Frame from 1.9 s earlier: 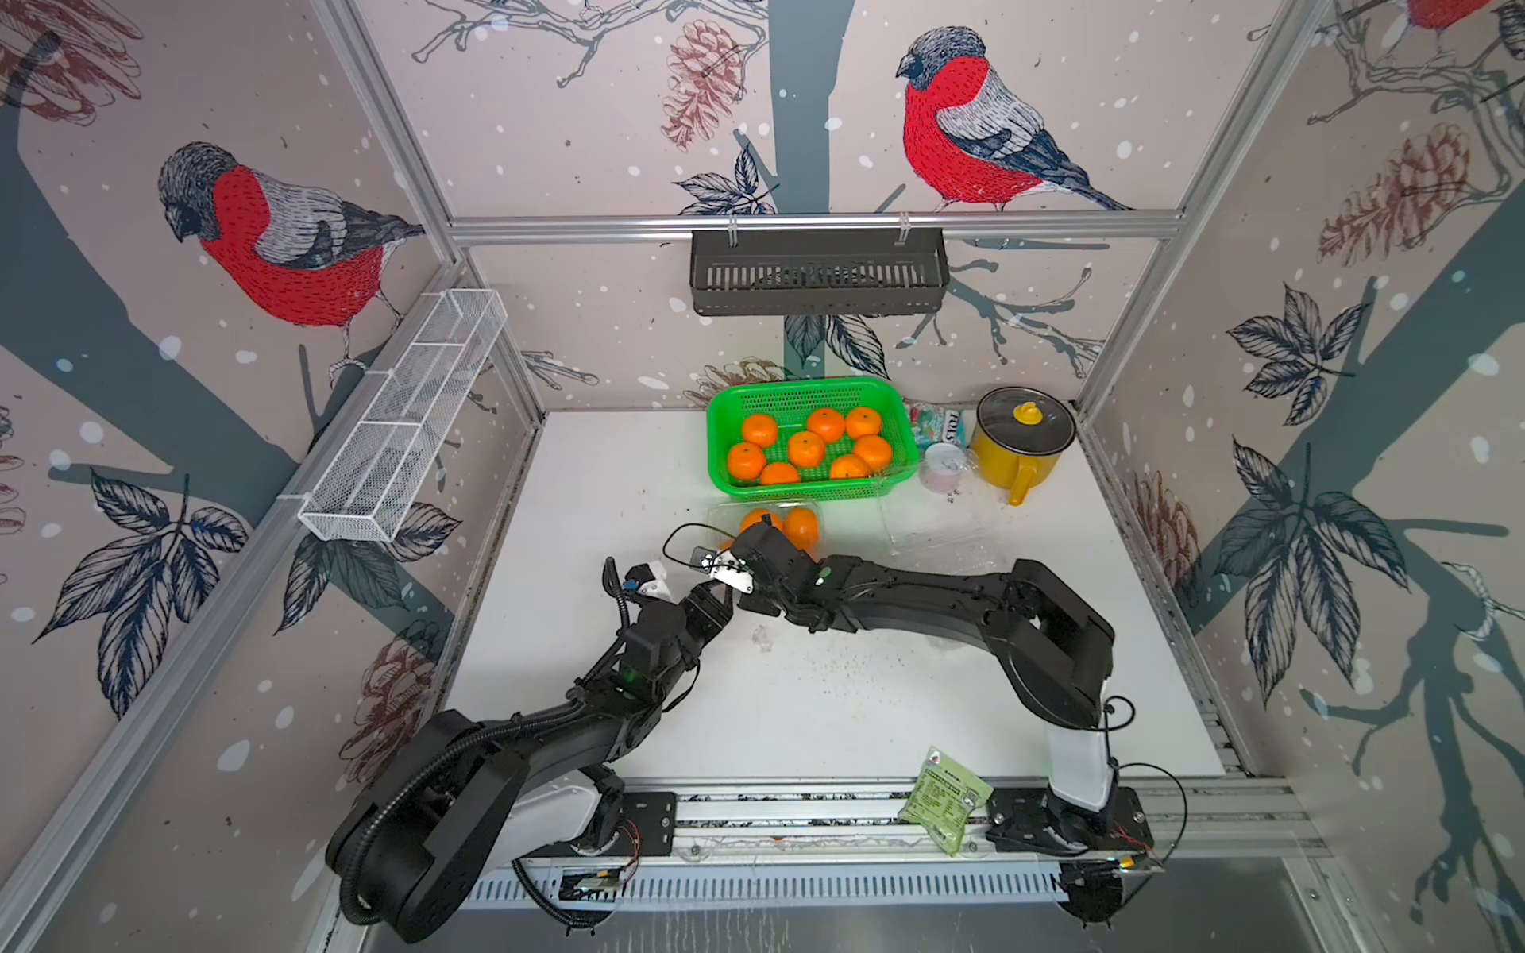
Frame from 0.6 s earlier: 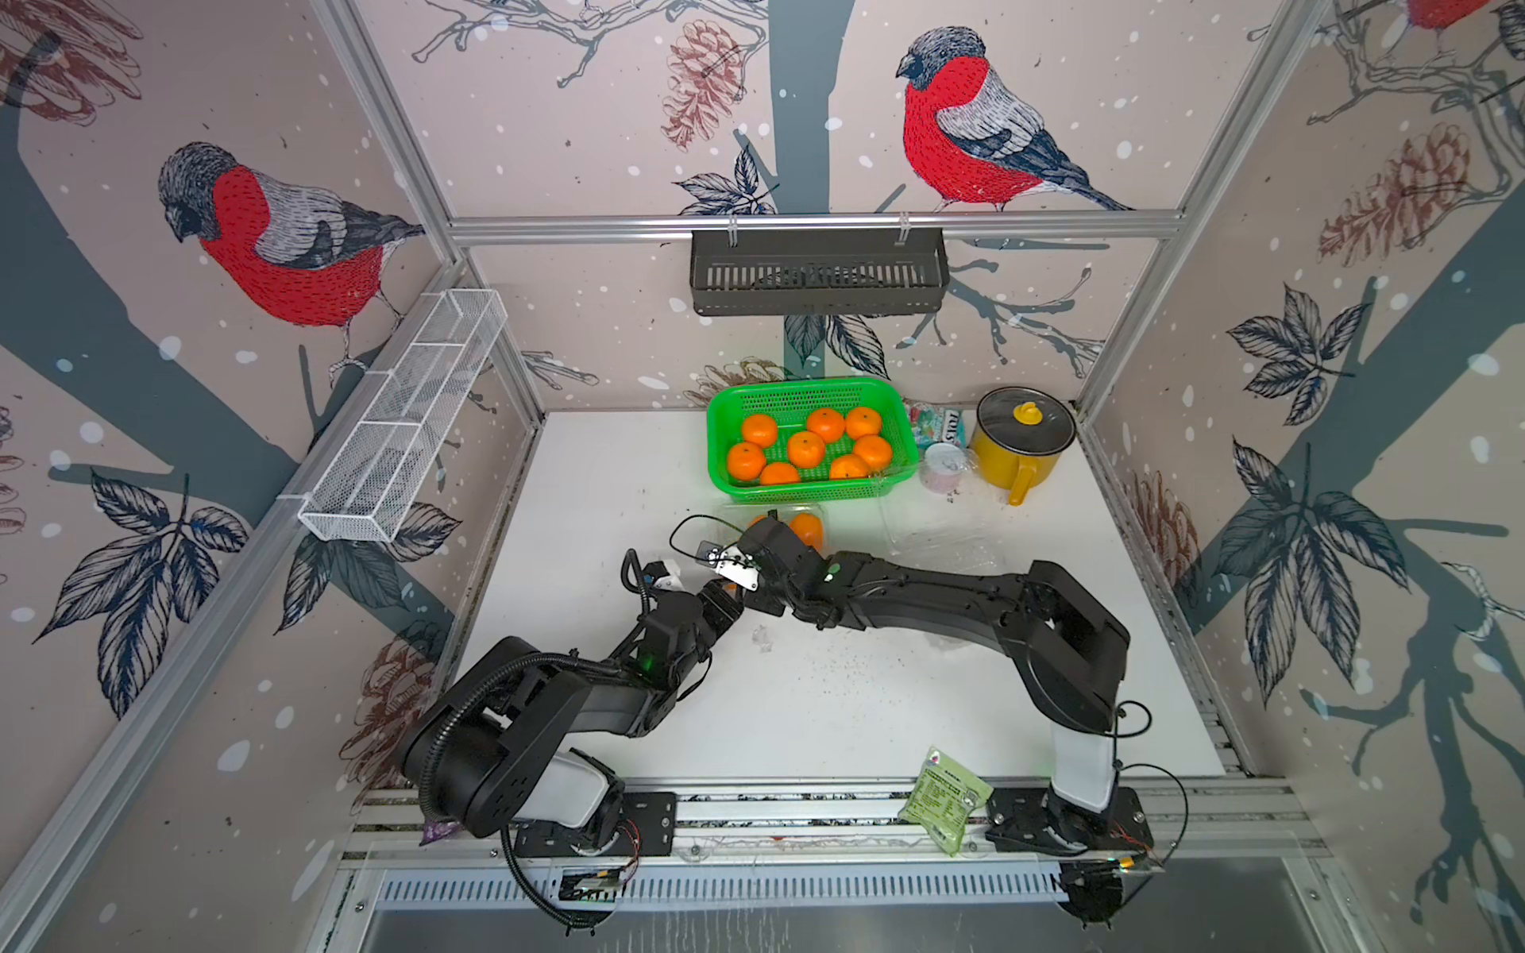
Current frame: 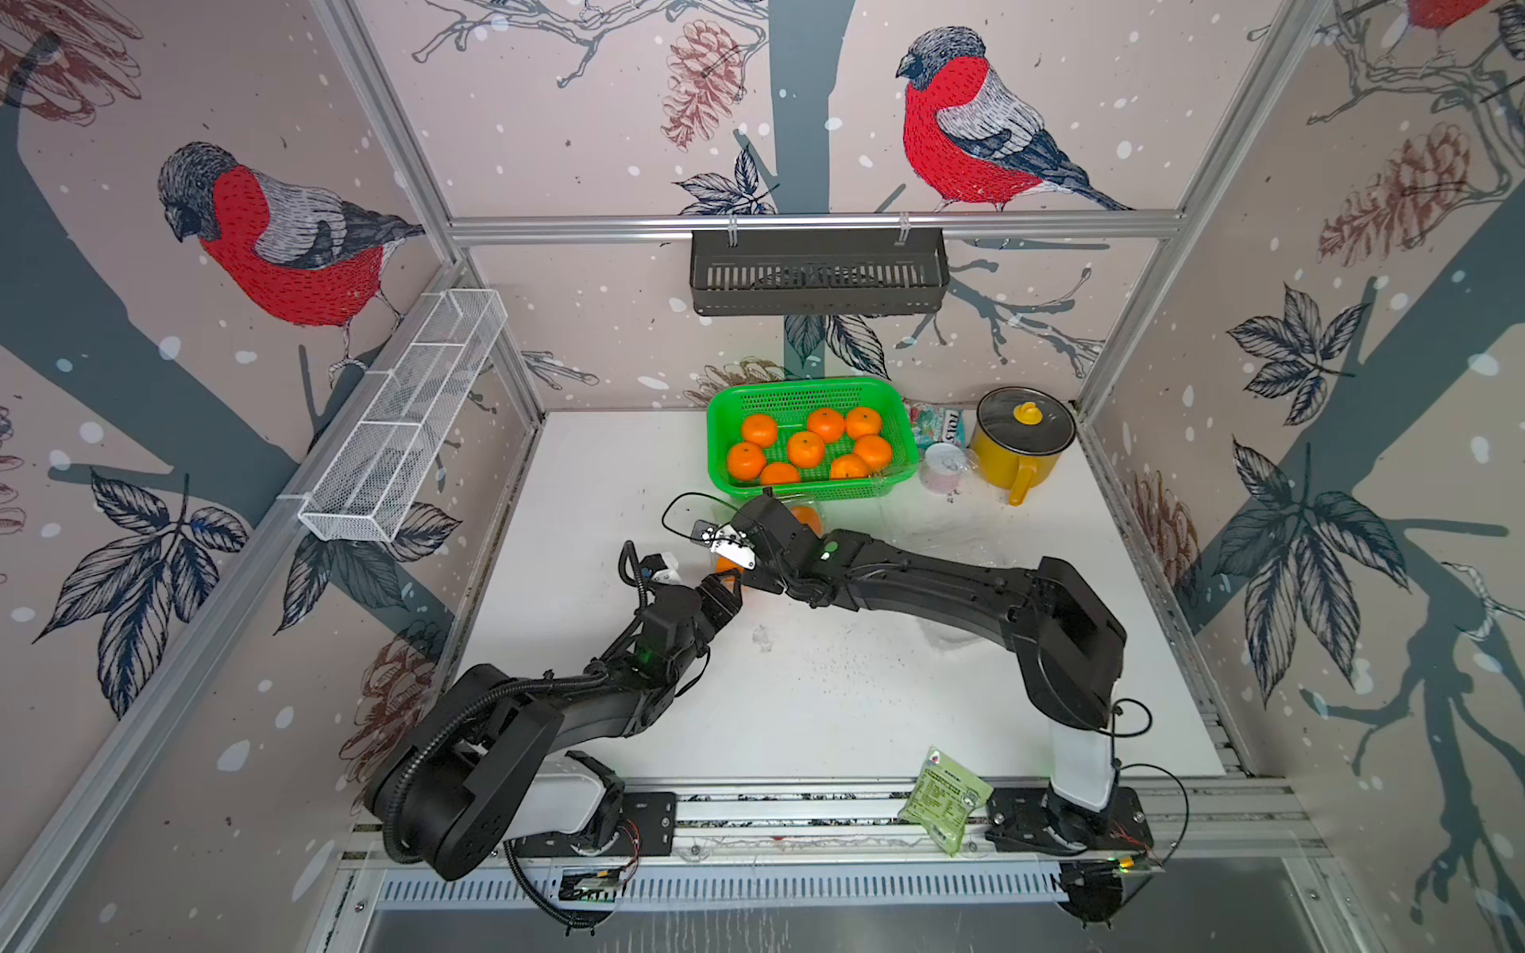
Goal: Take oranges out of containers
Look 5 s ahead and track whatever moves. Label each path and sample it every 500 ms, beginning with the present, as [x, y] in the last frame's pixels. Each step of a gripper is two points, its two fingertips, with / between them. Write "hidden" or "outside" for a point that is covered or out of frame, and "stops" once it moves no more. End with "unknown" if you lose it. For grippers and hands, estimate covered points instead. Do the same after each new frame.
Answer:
orange: [727, 569] [740, 567] [749, 565] stops
robot's left gripper: [720, 591]/[738, 573] [713, 602]/[734, 586] [699, 596]/[722, 581] [683, 585]/[720, 567] [692, 560]/[738, 553] [658, 556]/[706, 542] [668, 568]/[712, 553] [669, 570]/[713, 555] [668, 570]/[713, 557] [687, 552]/[732, 550] [718, 504]/[760, 519]
robot's right gripper: [748, 542]/[749, 540] [761, 539]/[761, 536] [771, 528]/[772, 526] [766, 528]/[779, 477] [805, 506]/[834, 461] [855, 585]/[890, 544] [840, 600]/[856, 550] [840, 580]/[849, 531] [842, 558]/[853, 512] [838, 517]/[859, 473] [835, 488]/[861, 445]

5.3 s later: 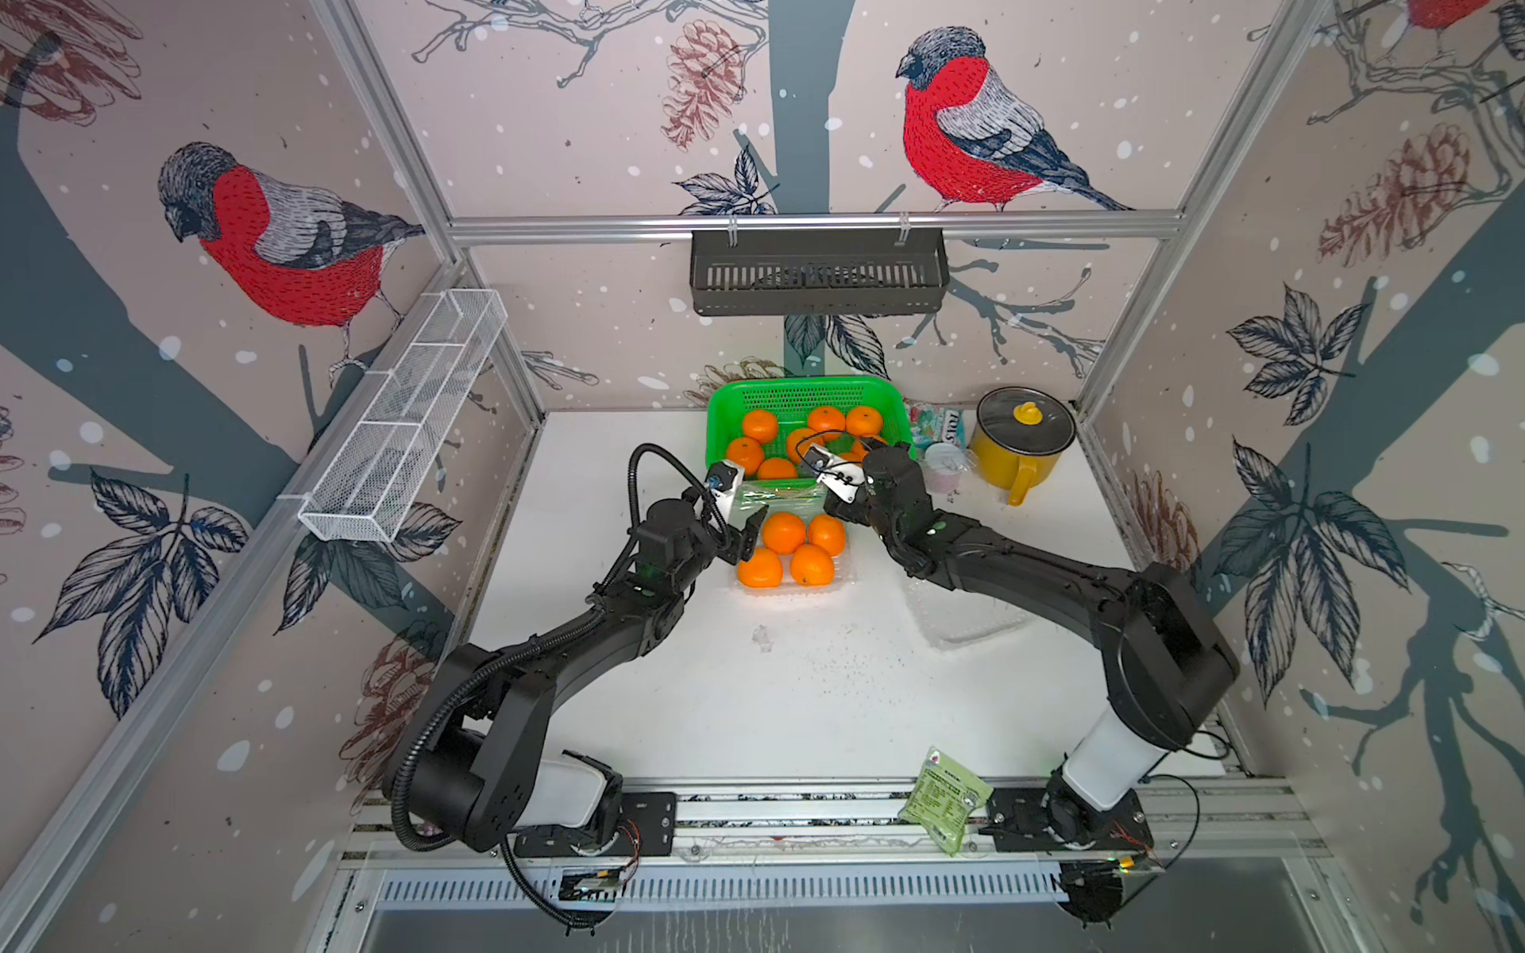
clear plastic clamshell container: [791, 538] [793, 536] [820, 565] [789, 586] [739, 580] [712, 577] stops
orange: [760, 569] [760, 569] [815, 622] [794, 653] [770, 645] [758, 627] stops
orange: [784, 534] [786, 534] [817, 577] [795, 603] [753, 601] [727, 588] stops
orange: [827, 534] [829, 536] [860, 565] [834, 584] [781, 572] [745, 553] stops
orange: [813, 565] [813, 567] [865, 608] [837, 627] [796, 606] [772, 579] [772, 579] [772, 579] [772, 579] [779, 520] [815, 455]
robot's left gripper: [726, 486]/[767, 508] [751, 473]/[772, 489] [764, 480]/[767, 482] [726, 512]/[730, 513] [627, 545]/[630, 544] [585, 577]/[618, 562] [540, 590]/[596, 547] [550, 582]/[607, 542] [563, 568]/[622, 533] [565, 563]/[624, 529] [577, 556]/[636, 526]
robot's right gripper: [834, 482]/[862, 440] [859, 485]/[899, 446] [900, 502]/[951, 493] [886, 535]/[937, 533] [838, 544]/[884, 533] [763, 573]/[808, 552] [752, 592]/[792, 564] [764, 588]/[797, 557] [767, 594]/[796, 563] [760, 556]/[784, 532] [817, 443]/[846, 429]

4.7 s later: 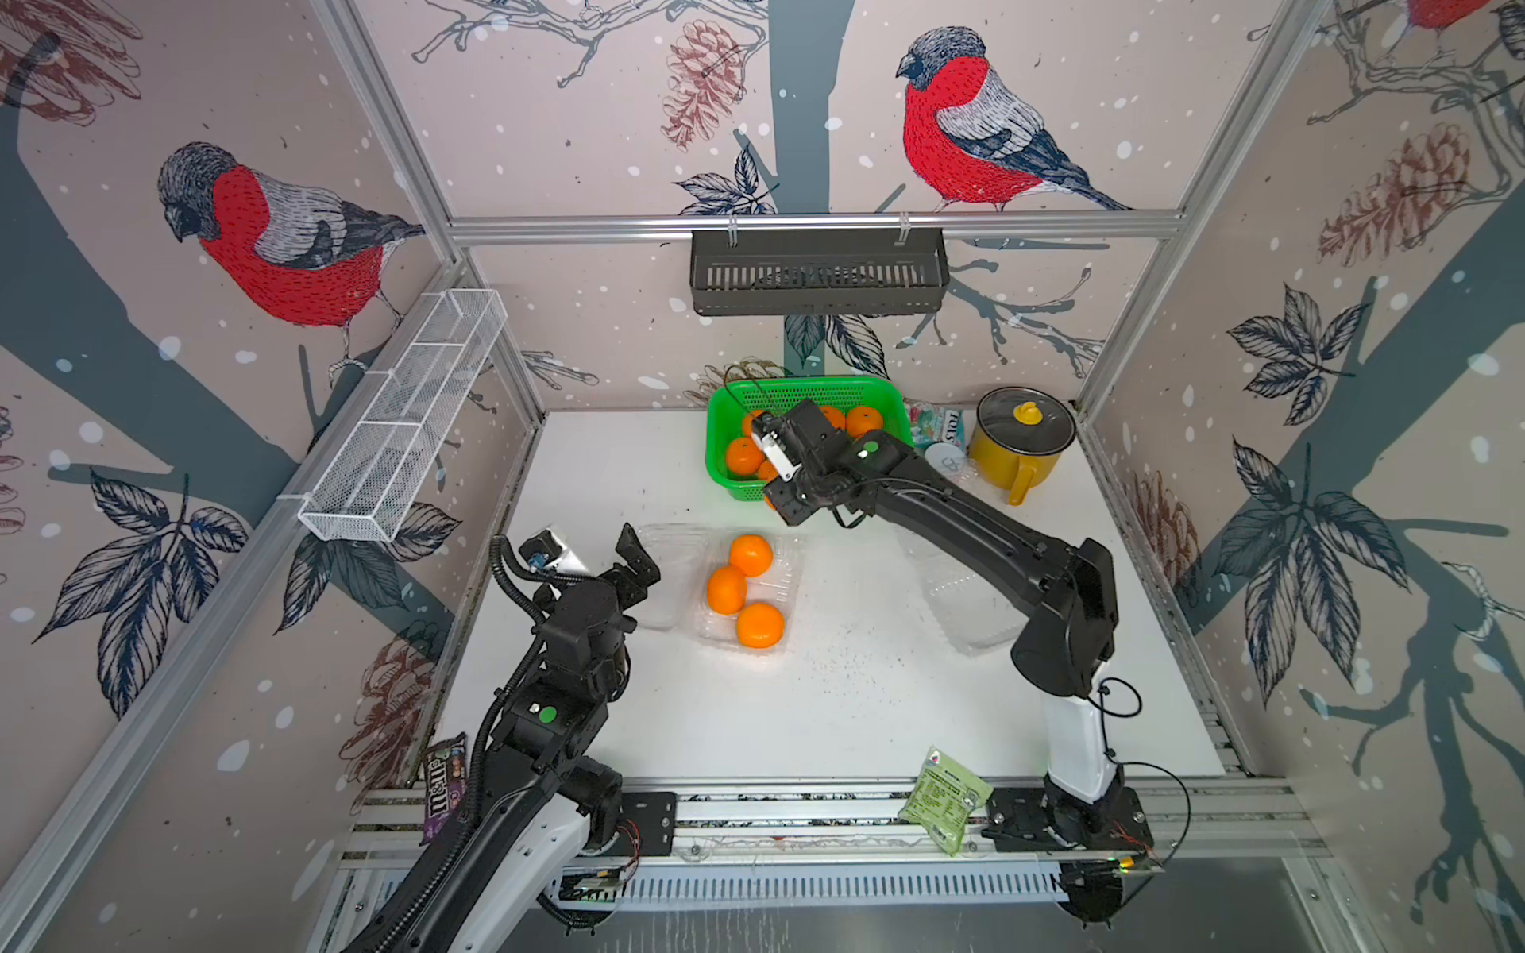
orange: [760, 624] [760, 624] [760, 624] [760, 624] [760, 624] [760, 624] [760, 624] [759, 625] [753, 615] [760, 550] [811, 438]
orange: [782, 493] [843, 422] [813, 446] [808, 465] stops
robot's left gripper: [569, 559]/[628, 527] [579, 553]/[639, 525] [587, 550]/[646, 523] [590, 545]/[648, 519] [600, 542]/[657, 518] [597, 551]/[654, 526] stops
robot's right gripper: [775, 501]/[803, 480] [831, 420]/[858, 412] [797, 449]/[822, 445] [794, 453]/[831, 449] [779, 459]/[822, 448] [730, 553]/[778, 536] [715, 601]/[767, 576] [733, 634]/[774, 609] [738, 627]/[770, 604] [746, 568]/[777, 549] [798, 436]/[828, 426]

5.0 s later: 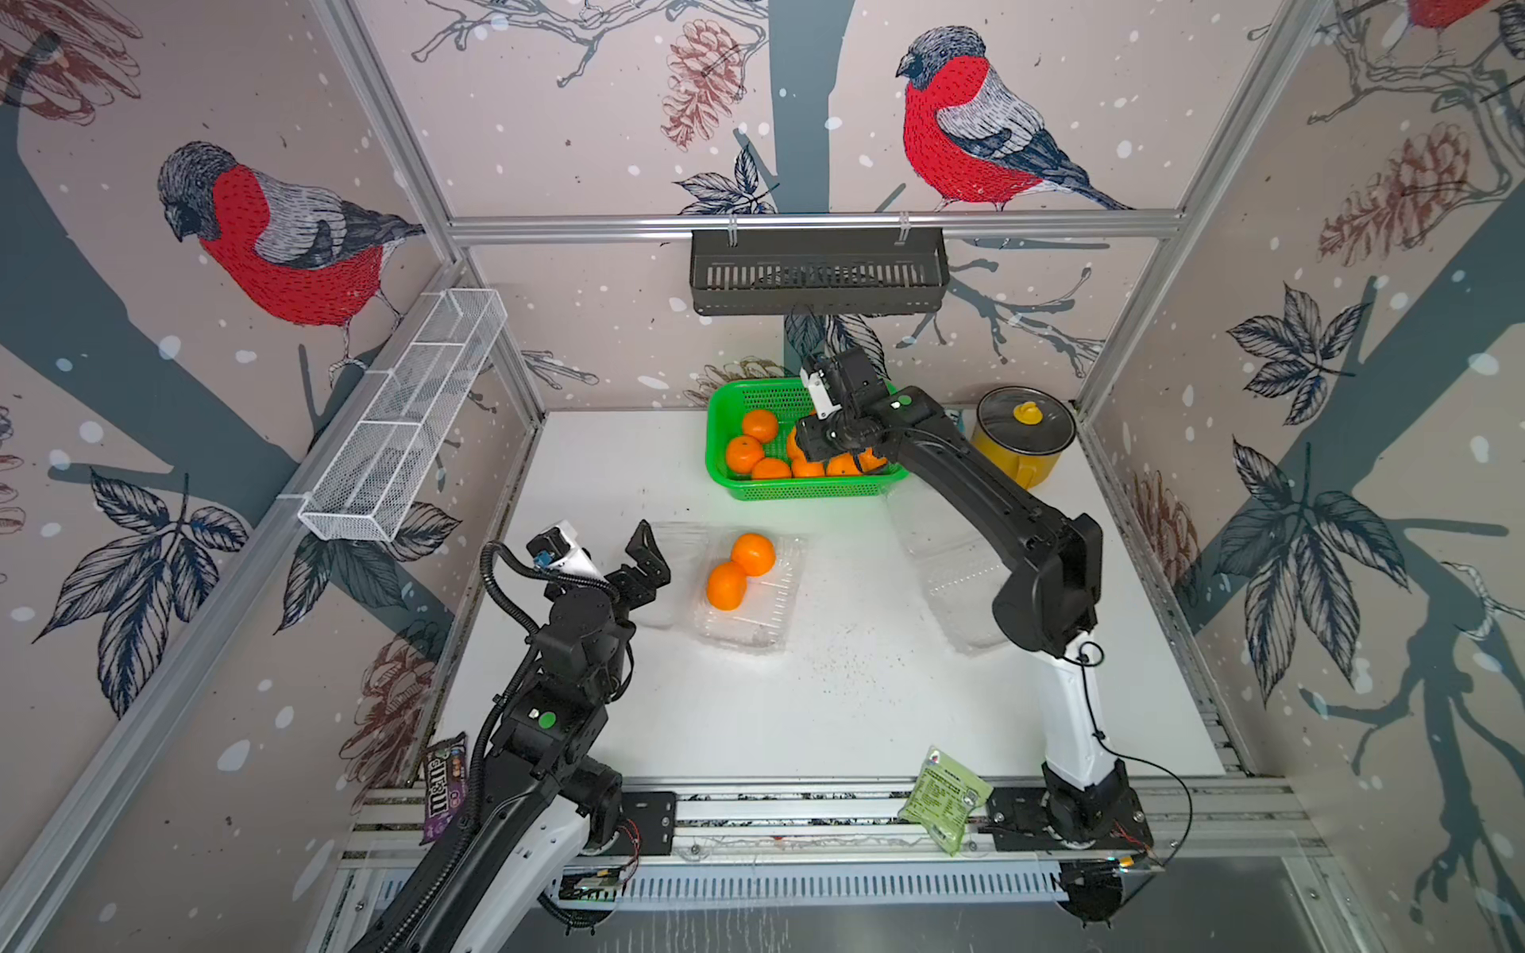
robot's left gripper: [587, 550]/[644, 524] [588, 549]/[646, 524] [587, 551]/[645, 526] [585, 556]/[643, 528] [601, 560]/[657, 534] [584, 579]/[637, 549] [571, 588]/[624, 558] stops
robot's right gripper: [796, 441]/[827, 431] [805, 435]/[832, 429] [820, 429]/[855, 422] [817, 423]/[865, 408] [792, 473]/[845, 456] [705, 570]/[753, 562] [693, 580]/[729, 582] [700, 575]/[736, 579] [708, 570]/[751, 574] [707, 572]/[749, 577] [722, 569]/[749, 572]

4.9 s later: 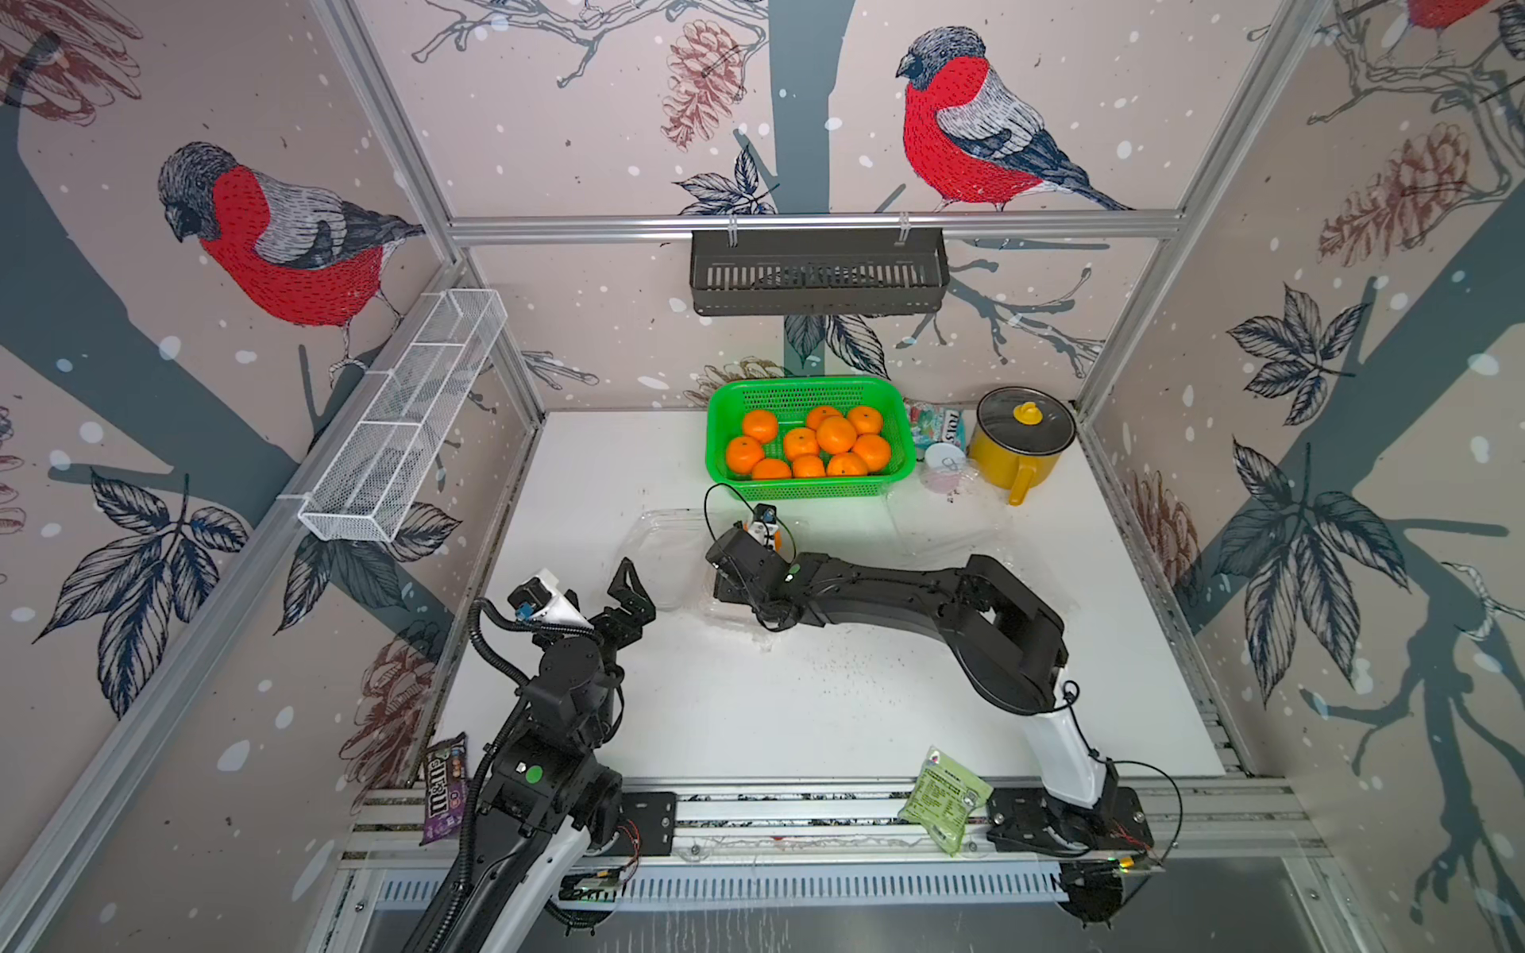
orange: hidden [727, 550] [793, 436] [777, 431] stops
robot's left gripper: [574, 591]/[628, 562] [577, 591]/[630, 562] [594, 586]/[647, 560] [657, 567]/[709, 556] [670, 568]/[725, 562] [664, 567]/[720, 561] [659, 563]/[716, 557] [641, 570]/[697, 563] stops
robot's right gripper: [720, 571]/[755, 576] [714, 551]/[741, 550] [782, 444]/[809, 444] [795, 421]/[817, 423] [779, 413]/[807, 416] [789, 442]/[840, 441] [792, 475]/[851, 472] [717, 532]/[772, 535] [710, 531]/[765, 542] [733, 529]/[786, 544] [737, 535]/[786, 547]

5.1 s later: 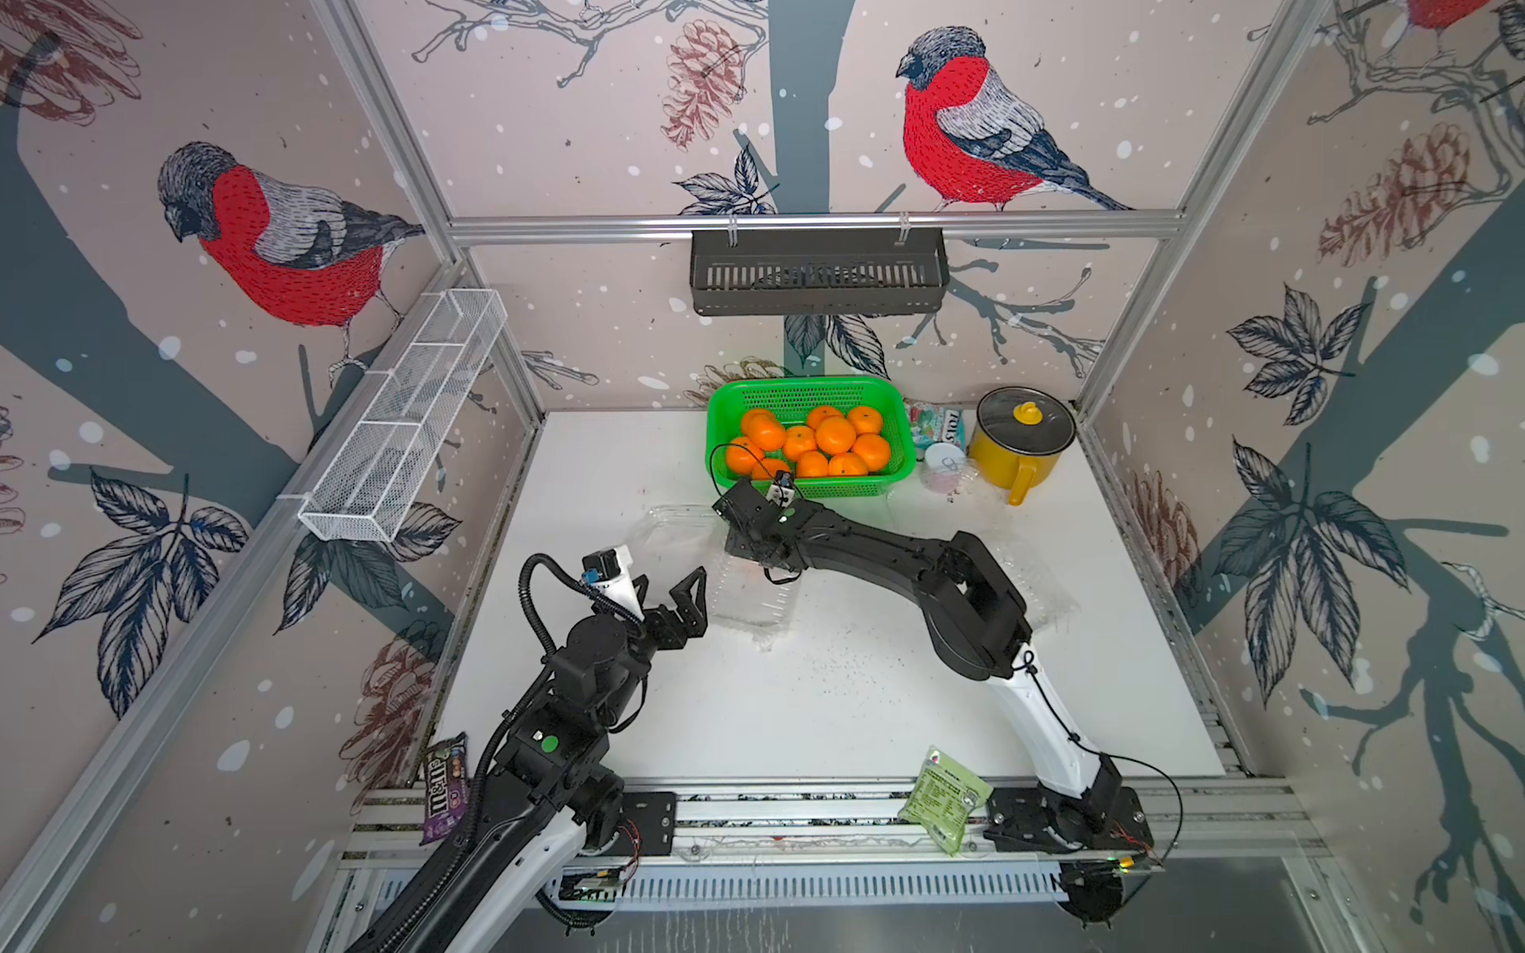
orange: hidden hidden [782, 436] [808, 417] [792, 443] stops
robot's left gripper: [648, 578]/[703, 571] [649, 576]/[704, 569] [655, 569]/[711, 562] [658, 564]/[714, 557] [659, 566]/[716, 559] [662, 566]/[718, 558] [648, 560]/[705, 549] [610, 551]/[673, 536] [564, 576]/[629, 550] [565, 595]/[629, 573] [560, 580]/[624, 563]
robot's right gripper: [740, 536]/[785, 547] [741, 524]/[782, 532] [770, 431]/[812, 438] [791, 403]/[827, 409] [776, 442]/[810, 447] [770, 446]/[813, 451] [777, 421]/[827, 422] [853, 406]/[914, 395] [1004, 523]/[1077, 526] [1020, 554]/[1086, 569] [1011, 544]/[1075, 555]

